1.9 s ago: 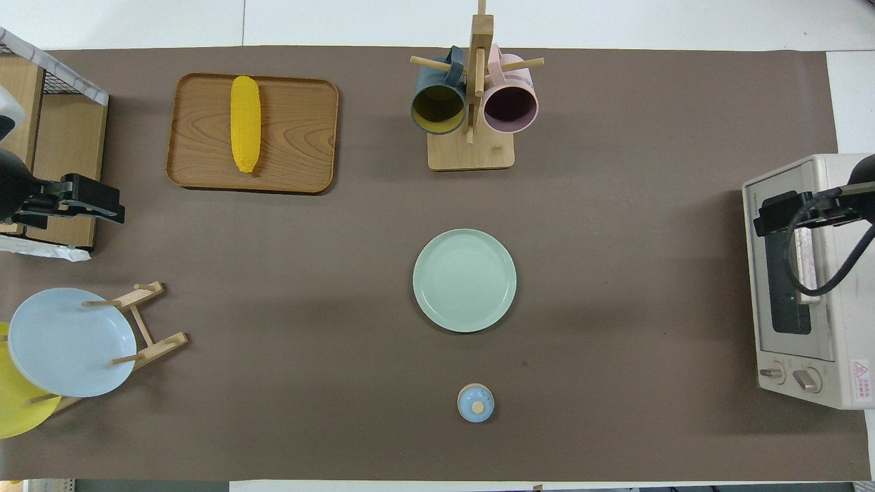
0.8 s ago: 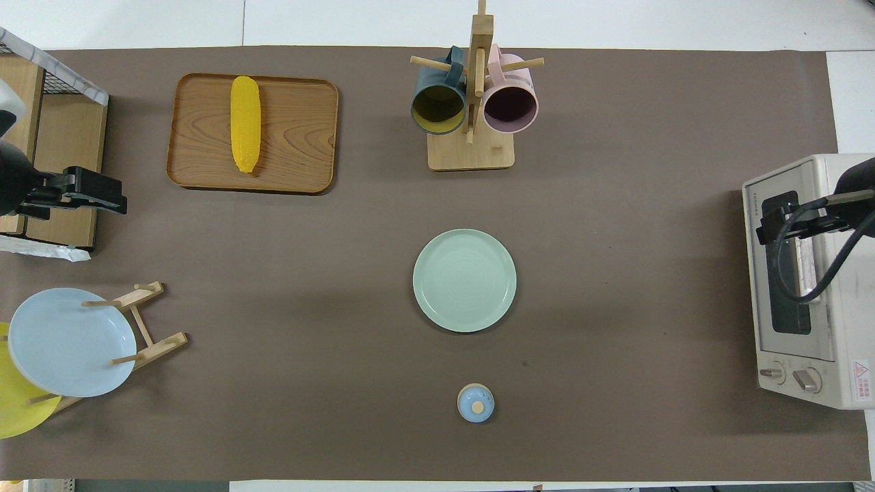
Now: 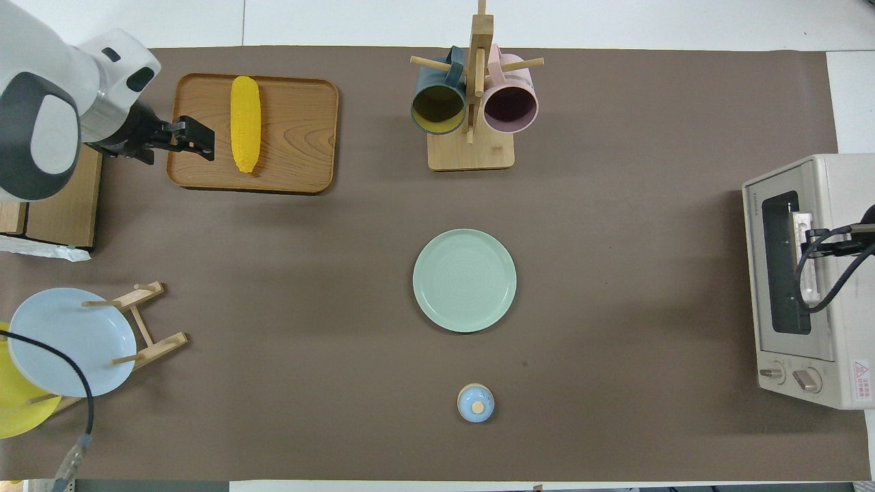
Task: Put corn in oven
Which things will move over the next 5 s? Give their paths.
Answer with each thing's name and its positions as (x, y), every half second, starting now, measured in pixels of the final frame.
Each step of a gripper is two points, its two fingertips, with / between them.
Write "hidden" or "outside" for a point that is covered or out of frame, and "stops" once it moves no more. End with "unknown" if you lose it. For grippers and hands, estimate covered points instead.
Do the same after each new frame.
yellow corn cob: (246, 124) (246, 124) (246, 124) (246, 124) (250, 122) (289, 164) (355, 221) (425, 271) (463, 288) (473, 285) (472, 283)
toaster oven door with glass window: (787, 260) (787, 260) (787, 260) (785, 260) (763, 261) (739, 263) (724, 265) (714, 267) stops
robot's left gripper: (206, 151)/(149, 156) (247, 113)/(199, 117) (264, 112)/(219, 115) (261, 116)/(228, 117) (266, 112)/(239, 113) (296, 141)/(266, 148) (388, 236)/(356, 241) (457, 273)/(427, 276) (475, 271)/(446, 274) (485, 274)/(455, 277) (460, 257)/(408, 262)
robot's right gripper: (809, 249)/(808, 250) (814, 254)/(813, 254) (813, 258)/(813, 258) (807, 259)/(807, 259) (770, 259)/(769, 259) (716, 258)/(715, 258) (675, 253)/(674, 253) (655, 252)/(655, 252) (638, 253)/(638, 253) (624, 239)/(624, 239) (631, 238)/(595, 239)

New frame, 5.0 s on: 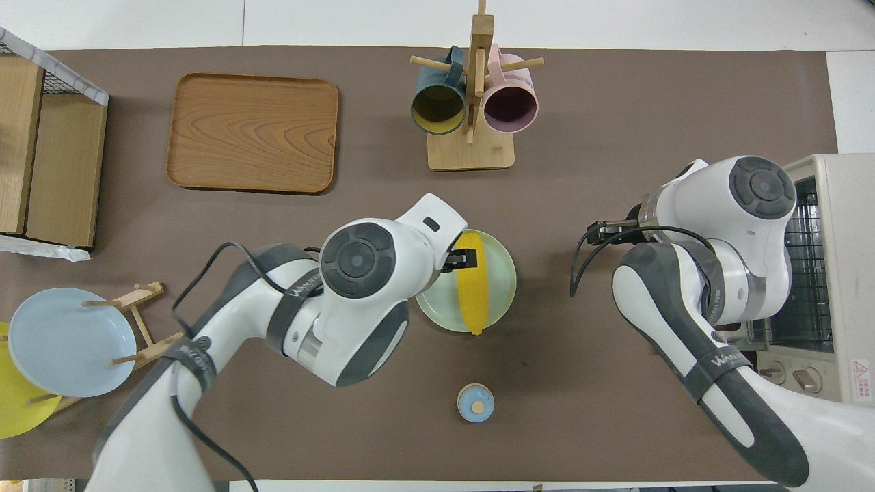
yellow corn cob: (472, 283) (472, 283) (474, 283) (475, 282) (493, 275) (549, 253) (661, 243) (749, 252) hidden hidden hidden
light green plate: (465, 280) (465, 280) (465, 280) (464, 280) (481, 274) (536, 254) (650, 238) (741, 244) (778, 251) hidden hidden
robot's left gripper: (460, 257)/(409, 263) (347, 214)/(288, 221) (205, 203)/(141, 204) (156, 225)/(88, 226) (142, 232)/(71, 234) (131, 232)/(59, 234) (141, 217)/(71, 219) (120, 222)/(45, 224) stops
robot's right gripper: (631, 238)/(596, 239) (537, 235)/(488, 235) (422, 262)/(381, 259) (428, 272)/(397, 270) (420, 272)/(417, 272) (472, 255)/(471, 255) (606, 224)/(604, 225) (680, 250)/(679, 251) (707, 260)/(705, 261) (733, 258)/(732, 258) (741, 265)/(733, 267)

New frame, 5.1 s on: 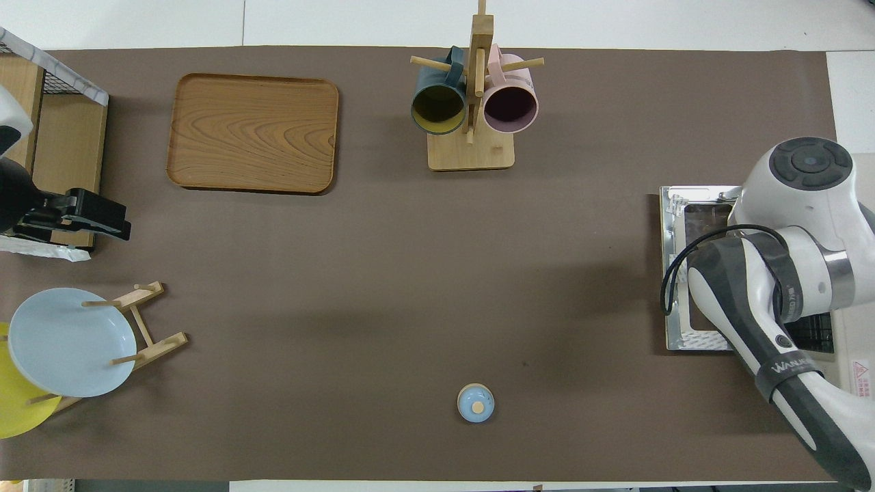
light green plate: hidden hidden hidden (793, 251) (793, 251) (793, 251) hidden hidden (818, 251) stops
toaster oven door with glass window: (710, 268) (710, 268) (710, 268) (710, 268) (710, 268) (719, 266) (770, 261) (787, 260) stops
robot's right gripper: (743, 264)/(730, 267) (734, 252)/(701, 260) (655, 258)/(655, 258) (640, 266)/(640, 266) (656, 266)/(656, 266) (675, 262)/(675, 262) (773, 257)/(773, 257) (809, 262)/(809, 262) (834, 250)/(821, 252) (844, 238)/(789, 248) (854, 232)/(783, 245)

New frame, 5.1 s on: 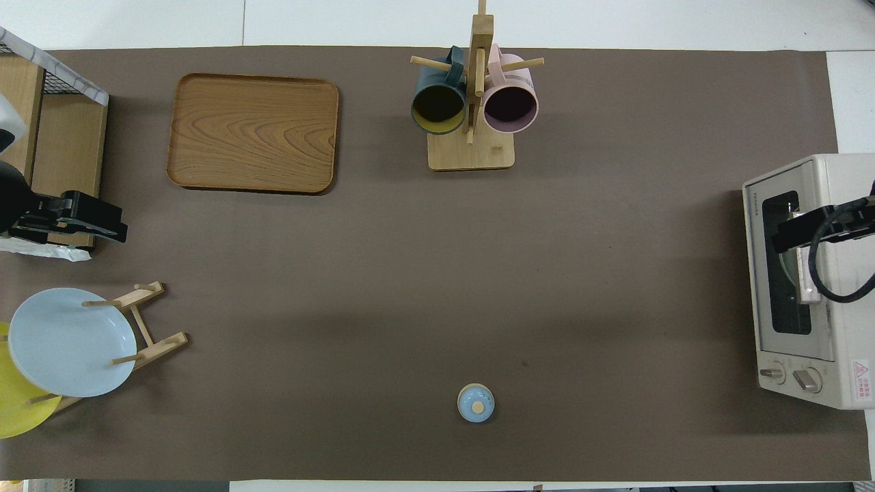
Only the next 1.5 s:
robot's right gripper: (853, 230)/(781, 243) (827, 224)/(754, 235) (837, 221)/(763, 231) (840, 217)/(766, 227)

